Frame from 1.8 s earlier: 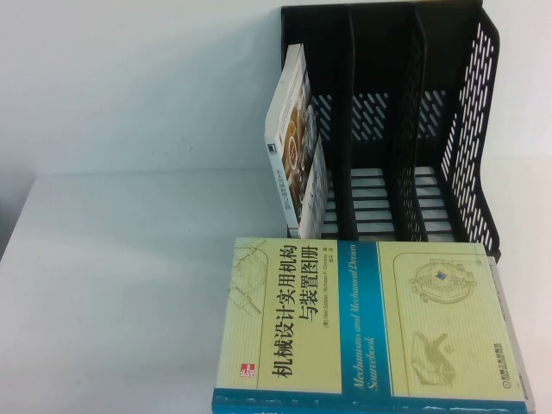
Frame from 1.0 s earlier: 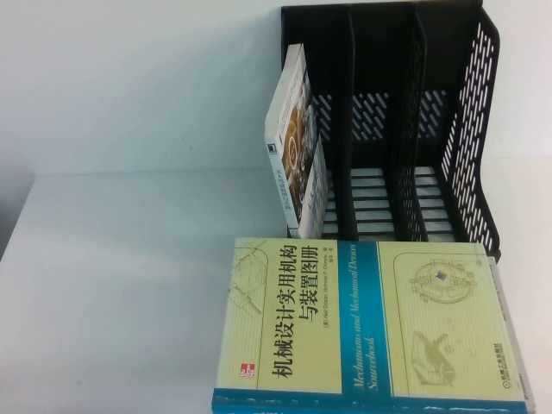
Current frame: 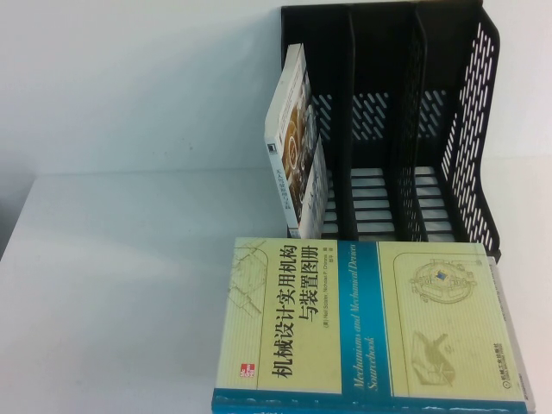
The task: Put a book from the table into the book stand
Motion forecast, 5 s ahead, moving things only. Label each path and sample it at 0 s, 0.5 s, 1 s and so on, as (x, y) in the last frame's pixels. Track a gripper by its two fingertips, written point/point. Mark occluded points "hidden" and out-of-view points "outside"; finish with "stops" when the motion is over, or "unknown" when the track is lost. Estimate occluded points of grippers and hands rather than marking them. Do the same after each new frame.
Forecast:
yellow and blue hardcover book: (364, 322) (364, 322) (364, 322) (364, 322) (345, 323) (327, 323) (316, 323) (305, 323) (288, 323) (268, 302) (248, 269)
robot's left gripper: outside outside outside (153, 305)/(153, 305) (206, 245)/(215, 229) (164, 237)/(173, 204) (166, 291)/(179, 257) (203, 320)/(216, 283) (222, 325)/(235, 297) (216, 315)/(227, 291) (188, 193)/(199, 183)
robot's right gripper: outside outside outside (532, 335)/(532, 335) (487, 324)/(488, 324) (442, 322)/(442, 322) (433, 322)/(433, 322) (433, 321)/(434, 321) (410, 320)/(410, 320) (418, 323)/(418, 323) (490, 303)/(490, 303)

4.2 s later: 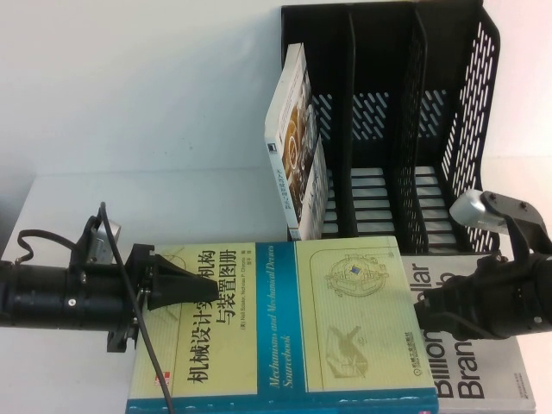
yellow and blue hardcover book: (279, 323) (260, 289) (240, 255) (274, 230) (305, 172) (332, 148) (352, 135) (341, 120) (347, 126) (350, 128) (353, 129)
robot's left gripper: (224, 323)/(234, 298) (194, 255)/(202, 240) (201, 185)/(214, 177) (255, 173)/(271, 165) (293, 95)/(308, 86) (300, 70)/(316, 59) (330, 57)/(348, 48) (328, 38)/(345, 30) (332, 46)/(350, 39) (346, 88)/(364, 81) (349, 80)/(366, 72)
robot's right gripper: (408, 319)/(408, 319) (457, 317)/(457, 317) (490, 303)/(490, 303) (492, 296)/(492, 296) (492, 297)/(492, 297) (491, 296)/(491, 296) (488, 294)/(488, 294) (487, 298)/(487, 298) (484, 299)/(484, 299) (479, 303)/(480, 303) (478, 301)/(478, 301)

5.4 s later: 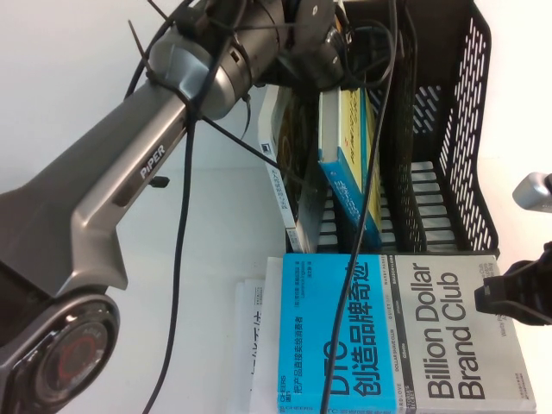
yellow and blue hardcover book: (354, 130) (364, 129) stops
robot's left gripper: (355, 88)/(372, 83) (368, 77)/(403, 69) outside outside (313, 37)/(314, 37) (246, 189)/(247, 189) (252, 215)/(252, 215) (44, 170)/(45, 170) outside outside outside
robot's right gripper: (478, 301)/(478, 301) (478, 301)/(478, 301) (486, 305)/(486, 305) outside outside outside outside stops

